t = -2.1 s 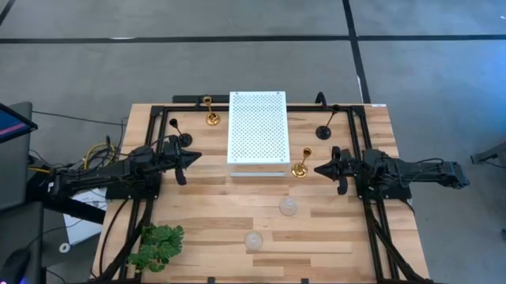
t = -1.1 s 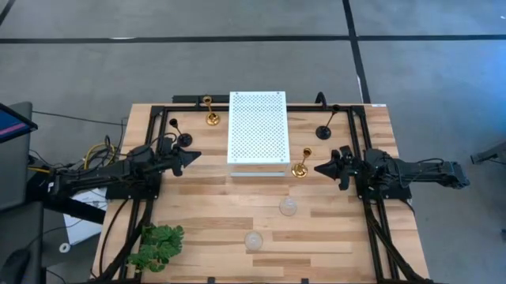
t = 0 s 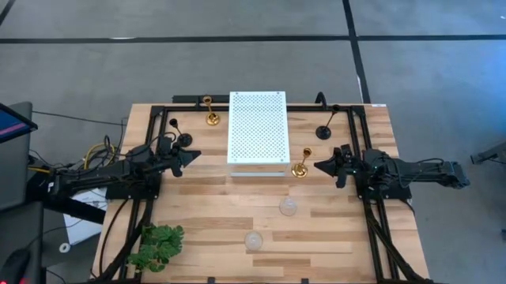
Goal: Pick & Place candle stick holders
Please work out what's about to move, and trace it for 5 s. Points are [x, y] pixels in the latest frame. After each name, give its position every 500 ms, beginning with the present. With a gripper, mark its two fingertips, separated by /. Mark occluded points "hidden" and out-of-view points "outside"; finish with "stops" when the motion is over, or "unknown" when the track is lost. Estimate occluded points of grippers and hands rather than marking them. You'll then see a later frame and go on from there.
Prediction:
robot's left gripper: [201, 152]/[201, 152] [201, 151]/[201, 152] [199, 141]/[199, 141] [214, 141]/[214, 141] [215, 145]/[215, 145] stops
robot's right gripper: [314, 164]/[314, 164] [316, 157]/[316, 157] [329, 143]/[329, 143] [331, 136]/[331, 136] [335, 133]/[335, 133] [328, 139]/[328, 139] [331, 133]/[331, 133] [326, 133]/[334, 129] [317, 124]/[328, 120] [321, 122]/[326, 120] [322, 122]/[322, 121]

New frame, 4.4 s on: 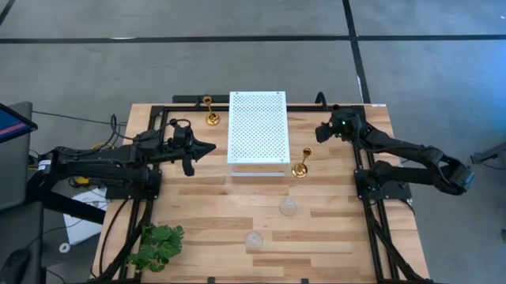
black candlestick holder: [327, 125] [323, 125] [324, 118] [304, 98] [285, 83] [272, 86] [259, 88] [249, 90] [248, 91] [256, 88] [264, 79]
robot's right gripper: [320, 122]/[327, 120] [323, 122]/[323, 121] [324, 113]/[324, 113] [313, 88]/[313, 88] [282, 80]/[282, 80] [253, 81]/[253, 81] [246, 87]/[246, 87] [248, 85]/[248, 85] [245, 87]/[245, 87] [254, 83]/[254, 83] [264, 76]/[264, 76]

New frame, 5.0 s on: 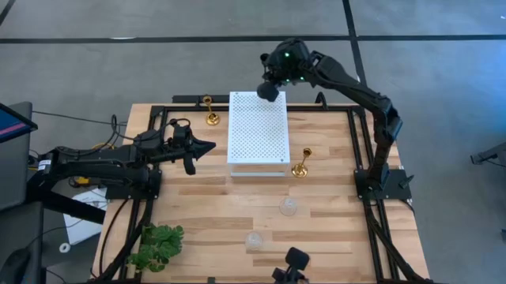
black candlestick holder: [264, 79] [270, 87] [273, 89] [276, 90] [274, 91] stops
robot's right gripper: [264, 76]/[264, 76] [269, 83]/[269, 83] [285, 84]/[285, 84] [276, 87]/[276, 87] [274, 86]/[274, 86] [272, 88]/[272, 88] [273, 89]/[273, 89] [272, 90]/[273, 88] [270, 91]/[271, 89] [269, 93]/[273, 87] [275, 97]/[281, 87]

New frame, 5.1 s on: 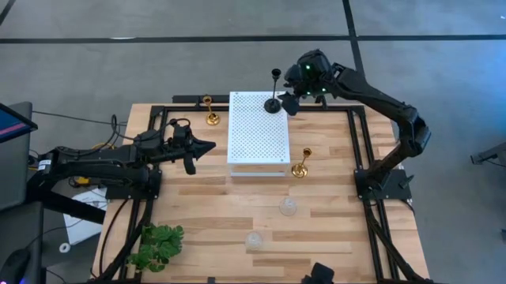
robot's left gripper: [215, 143]/[215, 143] [215, 143]/[215, 143] [215, 143]/[215, 143] [215, 143]/[215, 143] [215, 143]/[215, 143] [215, 143]/[215, 143] [215, 144]/[215, 144] [214, 139]/[214, 139] [196, 133]/[196, 133] [191, 128]/[191, 128] [190, 115]/[190, 116]
robot's right gripper: [278, 96]/[283, 86] [298, 98]/[304, 86] [309, 106]/[314, 98] [314, 99]/[314, 99] [320, 89]/[320, 89] [305, 108]/[305, 108] [302, 110]/[302, 110] stops

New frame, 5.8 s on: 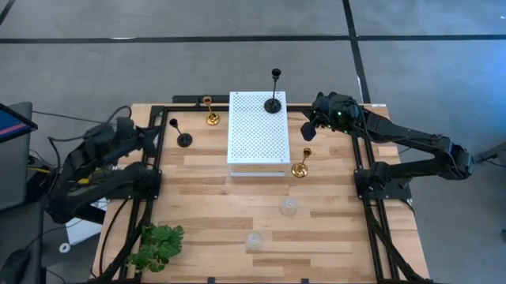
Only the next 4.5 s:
robot's left gripper: [162, 127]/[162, 127] [170, 141]/[170, 141] [170, 137]/[170, 137] [175, 139]/[175, 140] [194, 150]/[194, 150] [192, 155]/[192, 155] [187, 153]/[188, 153] [187, 153]/[188, 153] [178, 145]/[187, 146] [171, 141]/[187, 139]

